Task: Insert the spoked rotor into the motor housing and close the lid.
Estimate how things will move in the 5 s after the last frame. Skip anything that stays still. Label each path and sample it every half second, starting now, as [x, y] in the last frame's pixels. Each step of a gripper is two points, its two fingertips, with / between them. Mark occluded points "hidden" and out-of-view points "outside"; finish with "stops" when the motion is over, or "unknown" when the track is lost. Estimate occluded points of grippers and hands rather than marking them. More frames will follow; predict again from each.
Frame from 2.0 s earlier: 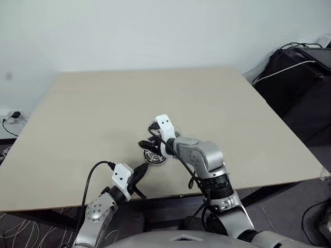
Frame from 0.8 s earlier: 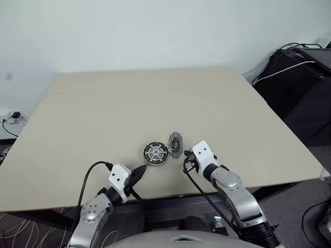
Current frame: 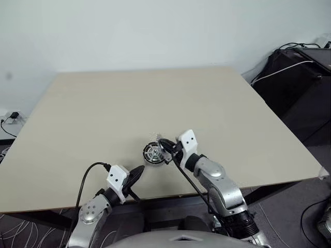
right gripper: [158, 141]/[161, 138] [148, 147]/[151, 145] [147, 143]/[149, 141] [148, 150]/[156, 138] [147, 155]/[157, 140] [147, 159]/[157, 143] [147, 156]/[156, 143] stops

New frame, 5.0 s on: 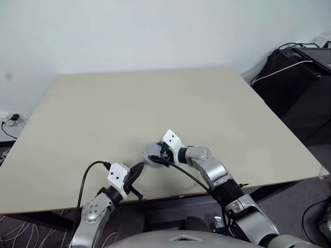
left gripper: [143, 162]/[144, 163] [137, 152]/[138, 153] [133, 151]/[135, 153] [136, 152]/[137, 153] [141, 150]/[142, 151] [147, 150]/[148, 152] [151, 148]/[151, 151] stops
right gripper: [148, 156]/[157, 143] [149, 157]/[158, 144] [149, 157]/[158, 144] [150, 158]/[159, 144] [151, 158]/[160, 144] [151, 158]/[160, 144] [151, 159]/[161, 145] [156, 159]/[168, 146] [170, 153]/[184, 147] [166, 150]/[168, 148] [161, 152]/[163, 152]

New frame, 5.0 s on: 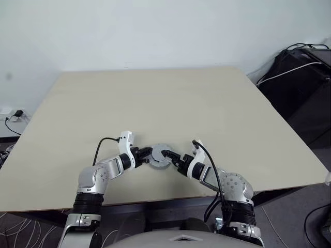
grey motor housing with hinged lid: [160, 157] [158, 157] [157, 157] [155, 157] [154, 158] [153, 158] [161, 151] [158, 146] [147, 151] [139, 156] [138, 156]
left gripper: [153, 148]/[152, 150] [150, 148]/[149, 151] [150, 148]/[149, 152] [148, 148]/[147, 152] [147, 148]/[146, 152] [149, 148]/[148, 151] [132, 147]/[133, 150] [138, 155]/[138, 159] [140, 151]/[140, 157] [143, 148]/[141, 156] [139, 149]/[138, 157]
right gripper: [161, 152]/[163, 152] [160, 152]/[163, 155] [156, 153]/[161, 159] [159, 155]/[163, 160] [159, 158]/[163, 162] [159, 159]/[163, 163] [167, 150]/[170, 155] [165, 146]/[169, 152] [155, 151]/[159, 156] [148, 154]/[152, 160] [147, 154]/[151, 160]

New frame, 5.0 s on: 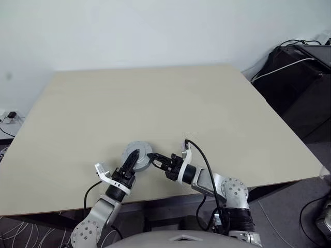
grey motor housing with hinged lid: [138, 156] [131, 151] [115, 143] [109, 134] [115, 130] [112, 133] [111, 136] [112, 137] stops
left gripper: [139, 149]/[138, 157] [131, 145]/[131, 152] [116, 136]/[115, 143] [110, 128]/[110, 134] [117, 122]/[116, 129] [116, 125]/[115, 132] [113, 142]/[118, 144] [111, 156]/[127, 156] [113, 152]/[133, 158] stops
right gripper: [147, 154]/[151, 160] [154, 154]/[156, 157] [165, 160]/[180, 148] [169, 166]/[184, 152] [169, 165]/[184, 152] [168, 165]/[183, 152] [167, 166]/[182, 153] [171, 164]/[187, 152] [180, 160]/[198, 150] [186, 159]/[204, 151] [185, 159]/[204, 150]

